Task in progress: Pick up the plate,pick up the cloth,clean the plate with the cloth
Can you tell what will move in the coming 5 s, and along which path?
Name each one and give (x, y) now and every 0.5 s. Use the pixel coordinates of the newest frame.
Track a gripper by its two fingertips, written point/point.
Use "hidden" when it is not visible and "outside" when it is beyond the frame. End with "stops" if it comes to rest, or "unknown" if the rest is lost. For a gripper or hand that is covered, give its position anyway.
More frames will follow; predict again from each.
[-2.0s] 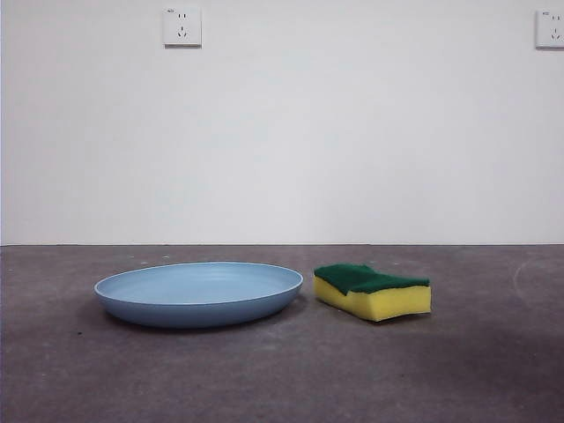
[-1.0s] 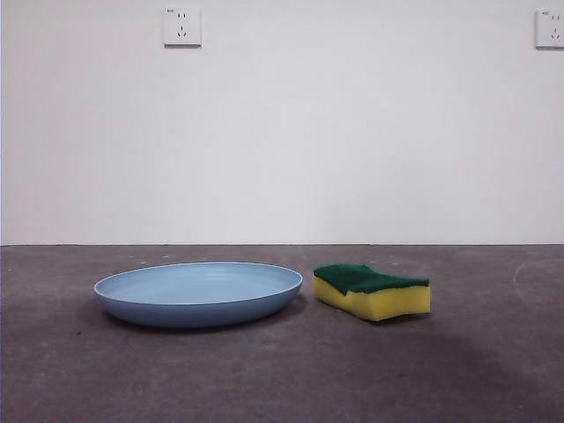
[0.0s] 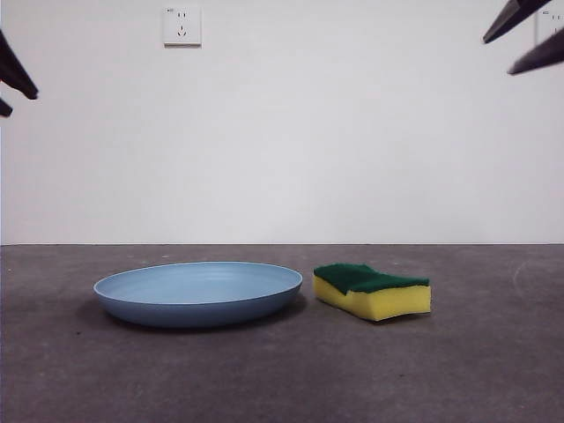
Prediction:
blue plate: (198, 294) (198, 294) (198, 294) (198, 294) (198, 291) (188, 251) (148, 143) (133, 128) (141, 143) (224, 156) (279, 141)
yellow and green sponge: (372, 292) (372, 292) (372, 292) (372, 292) (372, 292) (372, 292) (372, 292) (372, 294) (363, 273) (309, 115) (262, 124)
left gripper: (10, 114)/(36, 96) (42, 186)/(98, 150) (75, 255)/(133, 233) (87, 293)/(138, 281) (107, 290)/(127, 286) (111, 228)/(119, 228) (73, 112)/(81, 113) (57, 95)/(65, 96) (66, 110)/(73, 111) (142, 130)/(150, 132) (184, 110)/(193, 112)
right gripper: (484, 41)/(509, 72) (450, 11)/(507, 89) (436, 7)/(493, 88) (419, 9)/(478, 90) (408, 23)/(471, 98) (397, 87)/(461, 136) (350, 194)/(403, 202) (349, 289)/(387, 278) (360, 273)/(370, 267) (308, 107)/(318, 104) (262, 114)/(271, 112)

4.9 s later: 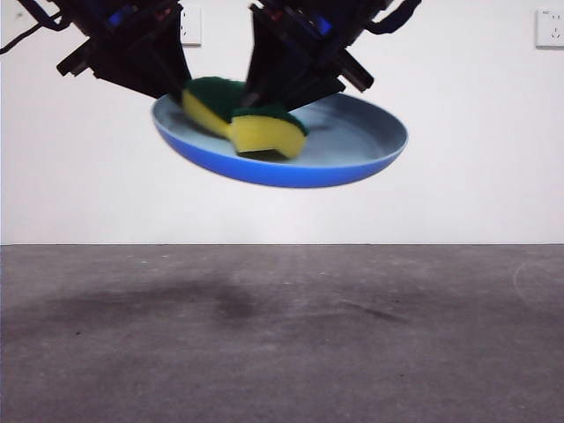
blue plate: (279, 138) (275, 157) (285, 141) (290, 140) (288, 136) (248, 153) (220, 252) (206, 294) stops
yellow and green sponge: (245, 118) (379, 164) (277, 113) (380, 159) (282, 107) (354, 155) (416, 43) (436, 3) (385, 165) (405, 266) (417, 290)
left gripper: (184, 109)/(193, 111) (186, 118)/(194, 121) (194, 116)/(202, 118) (203, 106)/(210, 108) (197, 113)/(204, 115) (170, 121)/(177, 123) (147, 230)/(154, 232) (125, 271)/(150, 275) (95, 77)/(137, 71) (48, 33)/(91, 22) (38, 23)/(81, 11)
right gripper: (246, 107)/(256, 105) (372, 164)/(380, 158) (280, 113)/(289, 109) (374, 160)/(382, 156) (287, 108)/(296, 104) (349, 158)/(359, 153) outside outside (381, 165)/(390, 160) (381, 267)/(421, 255) (368, 286)/(443, 281)

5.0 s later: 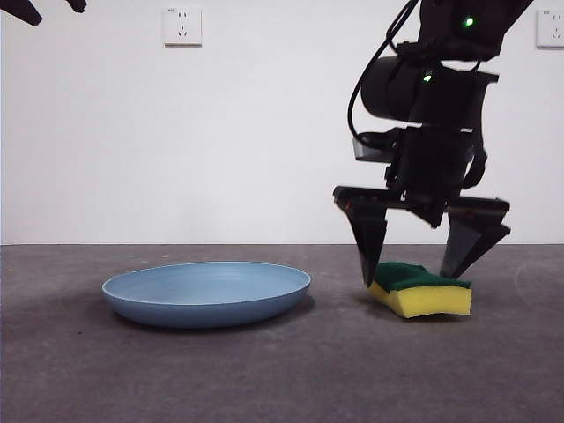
left gripper: (38, 23)/(81, 11) (62, 18)/(67, 14) outside outside outside outside outside outside outside outside outside
right gripper: (368, 286)/(443, 281) (425, 102)/(445, 105) outside (533, 1)/(537, 2) stops

